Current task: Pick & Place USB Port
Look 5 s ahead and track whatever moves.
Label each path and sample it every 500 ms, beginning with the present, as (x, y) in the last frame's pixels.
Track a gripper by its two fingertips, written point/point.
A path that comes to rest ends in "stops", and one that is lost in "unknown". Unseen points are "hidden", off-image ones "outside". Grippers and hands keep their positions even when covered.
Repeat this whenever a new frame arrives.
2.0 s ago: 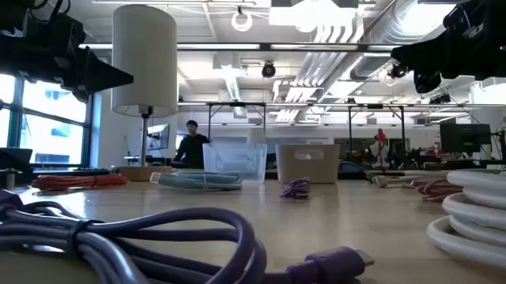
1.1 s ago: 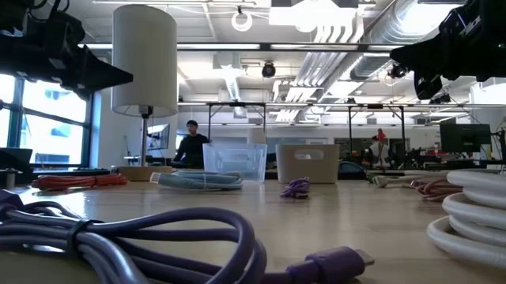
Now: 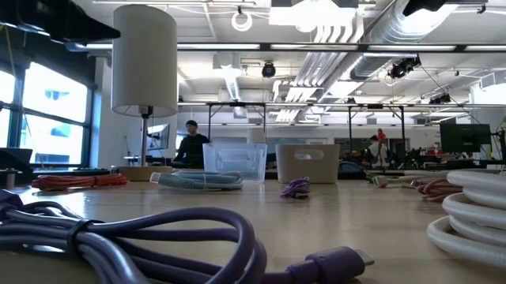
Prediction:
beige coiled USB cable: (419, 179) (419, 179) (419, 179) (419, 179) (419, 179) (419, 179) (419, 179) (420, 179) (413, 161) (355, 92) (308, 73)
robot's left gripper: (120, 35)/(120, 35) (113, 24)/(113, 24) (115, 28)/(115, 28) (116, 32)/(116, 32) (117, 34)/(117, 34) (116, 36)/(116, 36) (115, 40)/(115, 40) (112, 38)/(112, 38) (112, 38)/(112, 38) (113, 44)/(113, 44) (112, 45)/(112, 45)
robot's right gripper: (404, 16)/(404, 16) (417, 42)/(413, 47) (448, 95)/(435, 101) (463, 133)/(448, 138) (444, 137)/(433, 143) (444, 169)/(437, 167) (440, 192)/(434, 190) (440, 196)/(438, 195) (430, 176)/(429, 176) (337, 67)/(337, 69) (292, 49)/(292, 51)

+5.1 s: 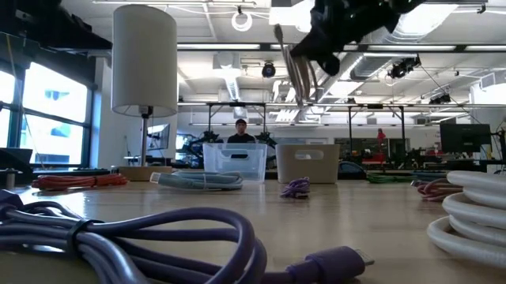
beige coiled USB cable: (298, 69) (292, 99) (288, 123) (289, 127) (290, 128) (291, 134) (292, 143) (295, 155) stops
robot's left gripper: (112, 48)/(112, 48) (110, 51)/(110, 51) (108, 57)/(108, 57) (108, 58)/(108, 58) (108, 57)/(108, 57) (109, 55)/(109, 55) (109, 54)/(109, 54) (107, 58)/(107, 58) (107, 59)/(107, 59) (105, 64)/(104, 64) (106, 65)/(106, 65)
robot's right gripper: (289, 58)/(290, 60) (282, 101)/(283, 103) (280, 113)/(281, 115) (281, 114)/(282, 116) (282, 115)/(283, 117) (282, 126)/(283, 128) (280, 126)/(281, 127) (275, 123)/(280, 133) (269, 51)/(271, 65) (333, 41)/(332, 46) (371, 81)/(364, 80)

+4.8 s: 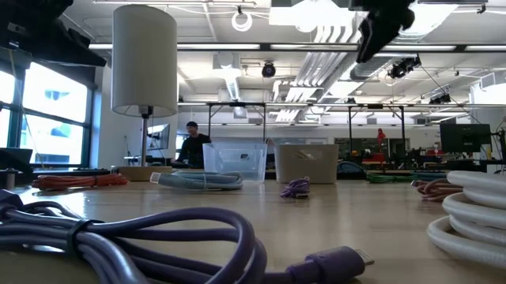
green coiled USB cable: (395, 178) (395, 178) (395, 178) (395, 178) (395, 178) (393, 178) (391, 178) (390, 174) (388, 154) (359, 66) (348, 28)
robot's left gripper: (105, 64)/(105, 64) (106, 65)/(106, 65) (104, 63)/(104, 63) (104, 63)/(104, 63) (104, 63)/(104, 63) (104, 63)/(104, 63) (105, 64)/(105, 64) (105, 64)/(105, 64) (105, 60)/(105, 60) outside outside
robot's right gripper: (363, 64)/(359, 64) (370, 101)/(363, 102) (386, 123)/(377, 125) (386, 137)/(377, 141) (380, 154)/(373, 157) (400, 175)/(393, 177) (388, 181)/(383, 181) (385, 180)/(385, 180) (377, 143)/(377, 143) (346, 50)/(346, 50) (334, 8)/(334, 8)

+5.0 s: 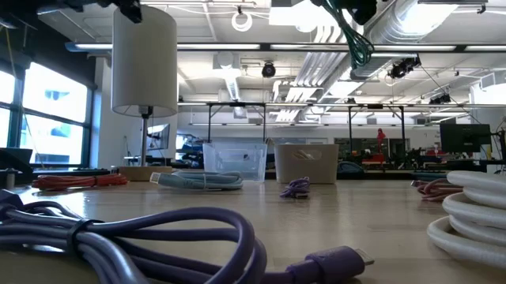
robot's right gripper: (334, 8)/(334, 8) outside outside outside outside outside outside outside outside outside outside

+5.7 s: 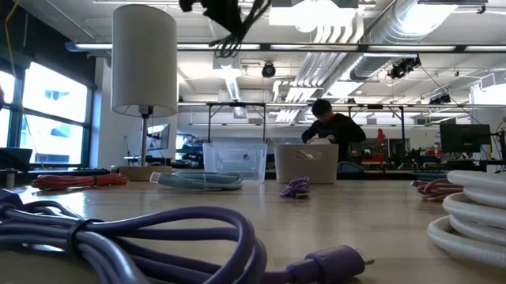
green coiled USB cable: (240, 28) (235, 80) (239, 99) (239, 112) (241, 124) (243, 131) (242, 130) (241, 138) (240, 170) stops
robot's left gripper: (239, 41)/(239, 41) (231, 90)/(230, 90) (237, 105)/(236, 106) (235, 114)/(235, 114) (236, 130)/(236, 130) (240, 131)/(239, 131) (238, 131)/(236, 132) (238, 132)/(235, 132) (239, 126)/(227, 128) (233, 93)/(219, 96) (212, 56)/(196, 53)

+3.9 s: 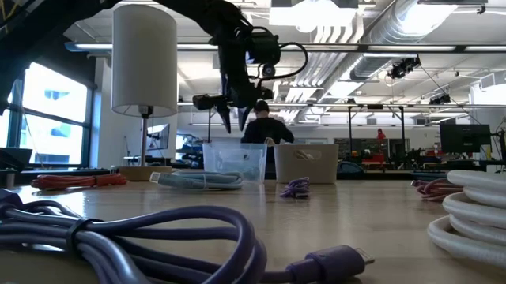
light blue coiled USB cable: (198, 181) (198, 181) (198, 181) (198, 181) (198, 181) (198, 181) (198, 181) (198, 181) (198, 181) (198, 181) (204, 146)
robot's left gripper: (240, 129)/(229, 131) (237, 102)/(223, 105) (214, 60)/(198, 58) (210, 49)/(192, 44) (194, 111)/(177, 109) (197, 146)/(179, 145) (202, 149)/(188, 147) (206, 149)/(198, 146) (205, 149)/(202, 146) (198, 165)/(194, 165) (181, 193)/(176, 195)

